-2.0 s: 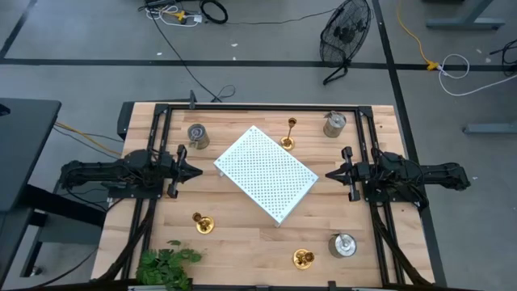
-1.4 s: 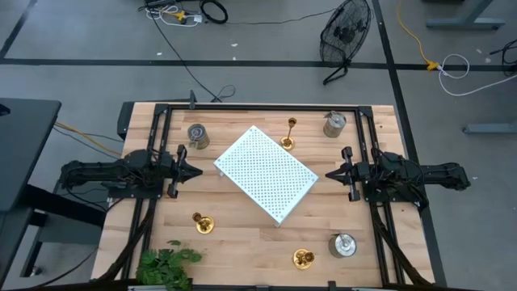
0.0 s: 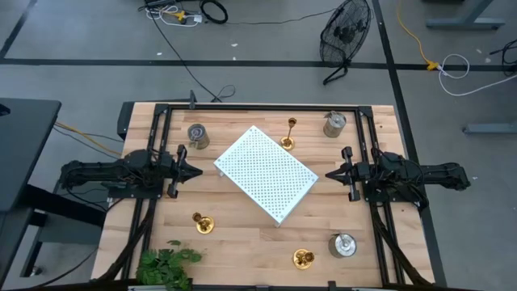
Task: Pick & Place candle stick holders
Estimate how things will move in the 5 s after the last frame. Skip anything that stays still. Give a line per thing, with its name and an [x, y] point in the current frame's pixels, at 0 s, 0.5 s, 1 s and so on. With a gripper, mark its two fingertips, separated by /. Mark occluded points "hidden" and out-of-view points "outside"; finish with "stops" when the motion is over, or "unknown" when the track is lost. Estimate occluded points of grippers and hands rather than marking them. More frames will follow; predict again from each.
robot's right gripper: [326, 176]/[326, 175] [326, 176]/[326, 175] [326, 176]/[326, 175] [326, 176]/[326, 175] [326, 176]/[326, 175] [326, 176]/[326, 175] [326, 176]/[326, 175] [329, 170]/[329, 169] [339, 154]/[339, 153] [346, 143]/[346, 142] [354, 131]/[354, 130]

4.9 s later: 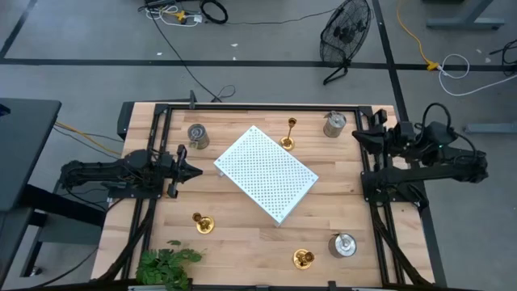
robot's right gripper: [352, 134]/[352, 133] [359, 124]/[358, 123] [353, 124]/[353, 123] [353, 124]/[353, 122] [350, 111]/[351, 110] [353, 96]/[353, 96] [348, 96]/[349, 95] [343, 102]/[344, 101] [342, 101]/[343, 100] [344, 104]/[347, 102] [336, 112]/[345, 106]

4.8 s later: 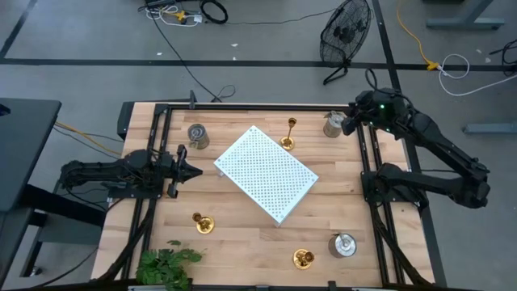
robot's right gripper: [340, 109]/[347, 105] [331, 115]/[343, 108] [329, 117]/[343, 110] [327, 122]/[342, 115] [326, 126]/[340, 119] [328, 127]/[345, 119] [331, 125]/[348, 117] [331, 122]/[348, 115] [328, 123]/[344, 115] stops

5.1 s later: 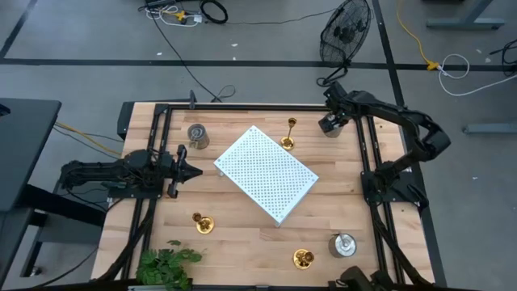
glass jar candle holder with metal lid: [334, 124] [334, 124] [334, 124] [334, 124] [336, 126] [338, 123] [339, 116] [337, 114] [332, 118] [327, 125] [321, 138]
robot's right gripper: [327, 125]/[343, 117] [326, 126]/[343, 118] [326, 126]/[342, 118] [327, 126]/[342, 118] [329, 128]/[344, 120] [332, 122]/[347, 114] [333, 115]/[349, 106] [331, 106]/[347, 96] [330, 113]/[345, 102] [324, 126]/[337, 112] [319, 141]/[328, 124]

